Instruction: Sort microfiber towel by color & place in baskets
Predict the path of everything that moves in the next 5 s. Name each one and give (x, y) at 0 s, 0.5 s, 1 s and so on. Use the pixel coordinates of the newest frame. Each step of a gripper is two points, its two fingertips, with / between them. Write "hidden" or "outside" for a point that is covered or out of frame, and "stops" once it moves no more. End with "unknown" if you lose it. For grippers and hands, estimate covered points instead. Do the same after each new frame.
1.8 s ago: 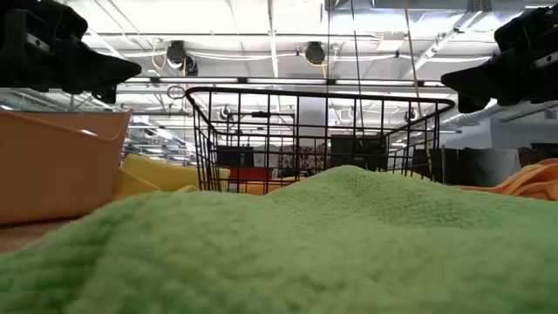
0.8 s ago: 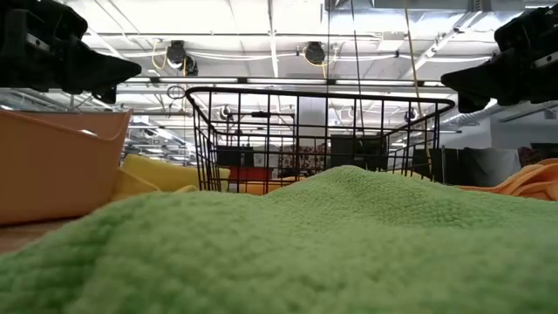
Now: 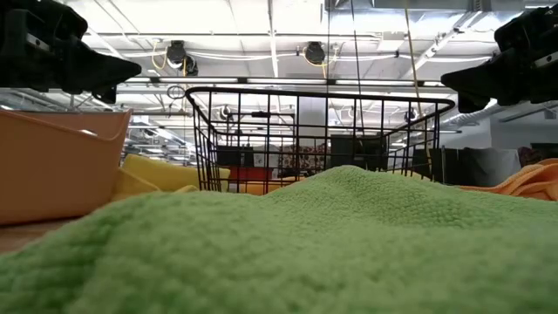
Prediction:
robot's left gripper: (139, 70)/(138, 69) (139, 70)/(138, 69) (139, 70)/(138, 69) (139, 70)/(138, 69) (138, 58)/(138, 58) outside outside outside outside outside outside
robot's right gripper: (441, 79)/(441, 79) (441, 79)/(441, 79) (441, 79)/(441, 79) (441, 79)/(441, 79) (441, 79)/(441, 79) (441, 79)/(441, 79) (441, 78)/(441, 78) (441, 74)/(441, 74) outside outside (348, 14)/(348, 14)

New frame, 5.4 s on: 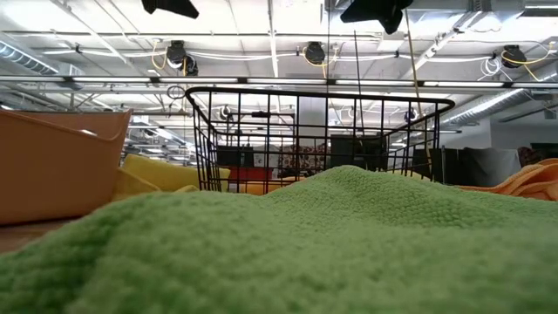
robot's left gripper: (199, 17)/(199, 16) (189, 35)/(190, 34) (187, 60)/(187, 60) (181, 109)/(181, 109) (176, 136)/(173, 131) (172, 156)/(169, 153) (180, 154)/(179, 148) (182, 163)/(182, 157) (182, 177)/(181, 174) (183, 193)/(181, 193) (181, 189)/(181, 189)
robot's right gripper: (340, 19)/(340, 19) (341, 12)/(341, 12) (340, 9)/(340, 9) (342, 6)/(342, 6) outside outside outside stops

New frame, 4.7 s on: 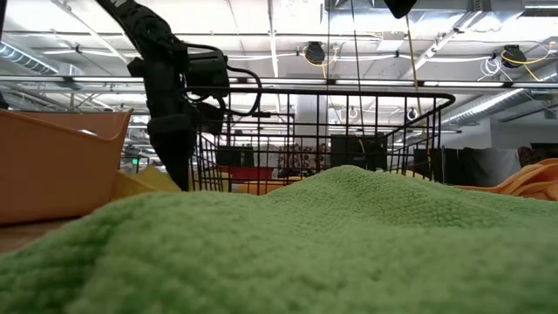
yellow microfiber towel: (161, 187) (168, 169) (175, 152) (216, 81) (240, 38) (256, 31) (274, 36) (303, 25) (362, 5) hidden (538, 2)
robot's left gripper: (183, 192)/(182, 192) (178, 177)/(178, 177) (184, 115)/(184, 115) (202, 19)/(202, 18) outside outside outside outside outside outside outside

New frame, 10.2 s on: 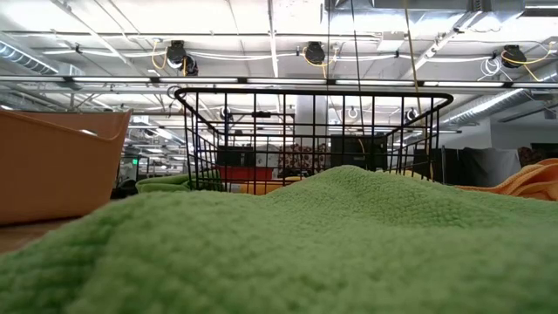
yellow microfiber towel: (405, 181) (405, 181) (405, 181) (405, 181) (405, 181) (405, 181) hidden hidden (421, 180) (409, 151) (384, 83)
robot's left gripper: outside outside (297, 6)/outside (296, 37)/(297, 25) (277, 57)/(280, 52) (277, 58)/(280, 55) (279, 56)/(282, 53) (280, 56)/(283, 52) (287, 49)/(291, 44) (288, 47)/(293, 42) (310, 22)/(318, 12)
robot's right gripper: outside outside outside (452, 115)/(452, 115) (406, 145)/(406, 145) (406, 171)/(410, 162) (406, 178)/(413, 170) (414, 209)/(417, 201) (418, 200)/(419, 200) (409, 135)/(409, 135) (392, 51)/(392, 51)

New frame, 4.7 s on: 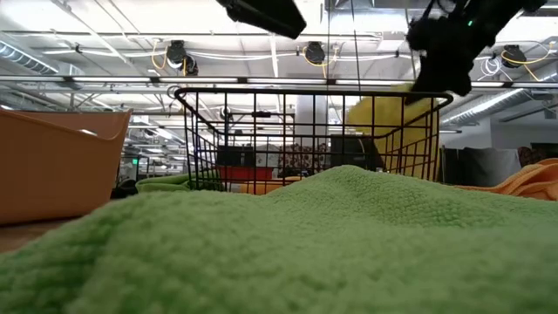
yellow microfiber towel: (400, 133) (373, 51) (359, 10) hidden hidden hidden hidden hidden hidden hidden hidden
robot's left gripper: (298, 36)/(304, 28) (316, 19)/(323, 5) (348, 17)/outside outside outside outside outside outside outside outside outside
robot's right gripper: (406, 105)/(406, 105) (383, 22)/(383, 22) outside outside outside outside outside outside outside outside outside

